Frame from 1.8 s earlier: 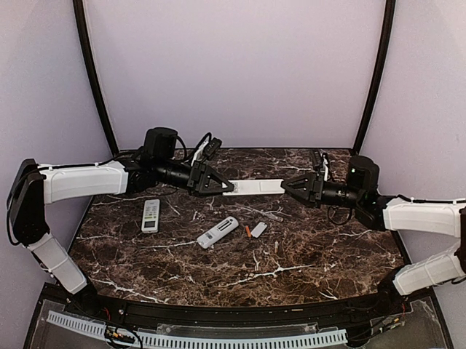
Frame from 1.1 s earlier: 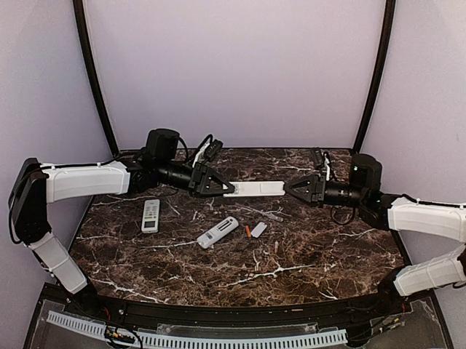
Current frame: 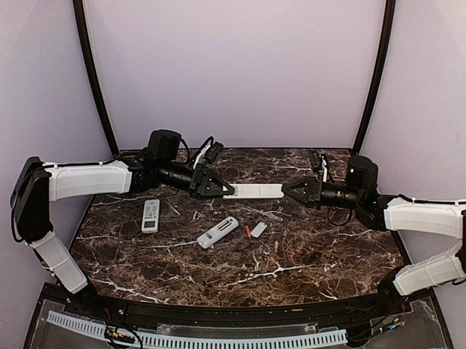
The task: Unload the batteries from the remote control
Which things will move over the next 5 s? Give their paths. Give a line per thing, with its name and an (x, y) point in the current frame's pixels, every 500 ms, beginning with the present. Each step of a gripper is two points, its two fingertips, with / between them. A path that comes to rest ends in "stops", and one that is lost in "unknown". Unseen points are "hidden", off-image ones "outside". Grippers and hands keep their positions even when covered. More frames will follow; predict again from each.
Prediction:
long white remote control: (253, 191) (254, 193) (255, 194) (257, 195) (259, 196) (257, 195) (256, 195) (256, 195) (258, 198) (261, 201) (260, 201)
white battery cover: (272, 190) (273, 192) (274, 194) (276, 195) (278, 196) (275, 195) (275, 195) (275, 195) (277, 198) (280, 202) (280, 203)
robot's left gripper: (232, 194)/(233, 193) (233, 196)/(235, 195) (234, 197)/(235, 195) (234, 196)/(235, 195) (238, 197)/(239, 196) (236, 197)/(237, 196) (235, 197)/(237, 196) (235, 197)/(236, 196) (236, 198)/(237, 197) (239, 202)/(240, 201) (240, 204)/(240, 203)
robot's right gripper: (282, 189)/(283, 190) (278, 189)/(282, 195) (268, 195)/(273, 200) (268, 193)/(270, 195) (277, 195)/(278, 197) (283, 195)/(284, 198) (286, 197)/(287, 197) (287, 196)/(287, 196) (284, 192)/(289, 199) (274, 196)/(278, 200) (270, 198)/(274, 202)

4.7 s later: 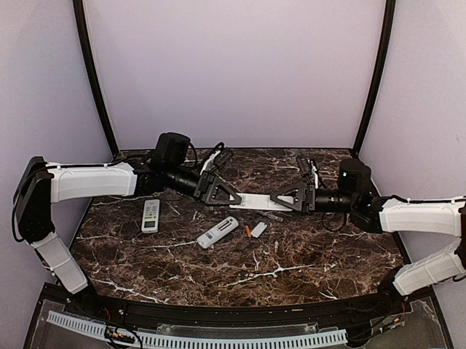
long white remote control: (261, 201) (260, 201) (260, 201) (260, 200) (261, 199) (260, 199) (259, 196) (251, 217) (241, 251) (244, 262) (243, 265)
white battery cover: (280, 203) (280, 202) (280, 202) (284, 201) (292, 200) (295, 201) (299, 207) (305, 213) (309, 220) (311, 239) (312, 251)
robot's left gripper: (239, 203)/(240, 202) (240, 204)/(240, 203) (240, 203)/(240, 202) (241, 202)/(241, 201) (239, 200)/(240, 199) (238, 200)/(238, 199) (237, 196)/(238, 195) (235, 201)/(236, 200) (223, 260)/(226, 260) (225, 261)/(228, 261) (217, 265)/(226, 266)
robot's right gripper: (271, 198)/(275, 202) (270, 199)/(273, 202) (272, 201)/(274, 204) (279, 201)/(279, 202) (284, 198)/(285, 201) (289, 198)/(289, 199) (296, 197)/(297, 198) (302, 202)/(302, 202) (307, 214)/(307, 214) (306, 220)/(310, 223) (304, 220)/(314, 226)

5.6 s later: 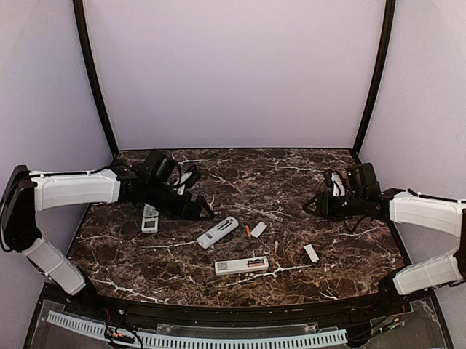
clear-handled screwdriver: (264, 214) (264, 214) (264, 214) (264, 214) (266, 213) (268, 211) (271, 209) (272, 208) (263, 208) (262, 205) (261, 203)
robot's left gripper: (193, 216)/(213, 216) (151, 161)/(170, 157) (144, 155)/(164, 152) (148, 158)/(167, 155) (150, 160)/(169, 156) (152, 159)/(170, 154) (195, 175)/(212, 170) (235, 195)/(249, 185) (240, 194)/(249, 185) (246, 190)/(251, 184) (248, 187)/(251, 183)
robot's right gripper: (303, 208)/(315, 211) (278, 212)/(290, 211) (272, 215)/(283, 212) (270, 219)/(275, 216) (266, 219)/(272, 216) (272, 220)/(274, 219) (279, 206)/(282, 205) (273, 215)/(275, 214) (264, 215)/(266, 214) (262, 205)/(263, 204) (262, 205)/(263, 205)

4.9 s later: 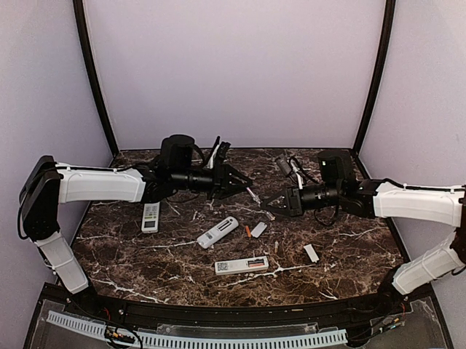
clear-handled screwdriver: (261, 203) (261, 203) (255, 194) (251, 184) (250, 178) (250, 177) (250, 179) (267, 175) (283, 180) (288, 183) (288, 184)
robot's left gripper: (248, 188)/(252, 183) (250, 186)/(250, 185) (244, 182)/(244, 181) (233, 167)/(234, 167) (233, 162)/(233, 161) (233, 161)/(233, 160) (232, 162)/(232, 161) (219, 184)/(232, 176) (208, 246)/(229, 255) (200, 262)/(222, 277) (199, 259)/(221, 274)
robot's right gripper: (262, 206)/(263, 205) (263, 206)/(264, 206) (264, 203)/(272, 203) (281, 178)/(288, 184) (266, 188)/(273, 193) (258, 182)/(261, 184) (257, 181)/(258, 182) (273, 181)/(275, 181) (291, 182)/(293, 183) (294, 185)/(296, 186) (293, 187)/(295, 188)

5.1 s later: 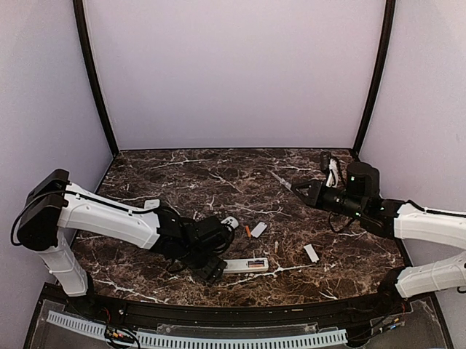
clear-handled screwdriver: (288, 185) (290, 185) (293, 184) (295, 191) (298, 200) (301, 210) (301, 213) stops
robot's left gripper: (200, 259)/(220, 273) (202, 258)/(217, 268) (209, 245)/(222, 251) (206, 227)/(223, 230) (217, 236)/(234, 233) (221, 250)/(238, 247) (231, 249)/(249, 246) (233, 243)/(253, 245) (230, 251)/(253, 259) (237, 252)/(253, 257) (241, 250)/(252, 254)
robot's right gripper: (293, 187)/(295, 188) (295, 186)/(297, 186) (300, 185)/(302, 186) (301, 191)/(303, 192) (309, 207)/(311, 208) (309, 216)/(312, 216) stops

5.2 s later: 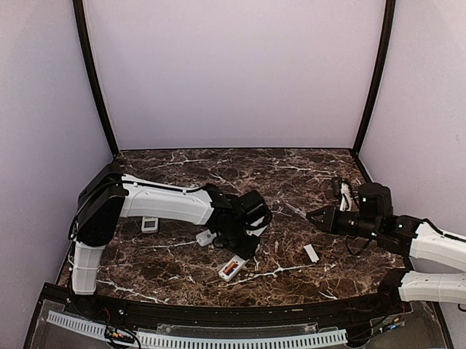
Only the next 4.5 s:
long white remote control: (240, 261) (243, 249) (248, 249) stops
clear-handled screwdriver: (303, 214) (305, 213) (306, 213) (303, 217) (294, 229) (285, 239) (277, 242) (271, 245) (270, 247) (268, 248)
small loose battery: (276, 246) (276, 247) (277, 247) (282, 248) (292, 251) (299, 252) stops
robot's left gripper: (242, 250)/(251, 255) (252, 240)/(258, 247) (260, 241)/(264, 249) (256, 238)/(267, 252) (225, 235)/(243, 241) (220, 251)/(232, 249) (222, 251)/(230, 249) (223, 255)/(229, 253) stops
robot's right gripper: (308, 215)/(310, 216) (309, 213)/(311, 213) (310, 213)/(312, 214) (312, 214)/(314, 214) (306, 224)/(308, 224) (290, 241)/(292, 241) (284, 242)/(286, 242) (279, 243)/(281, 244) (277, 246)/(280, 246) (276, 247)/(279, 247)

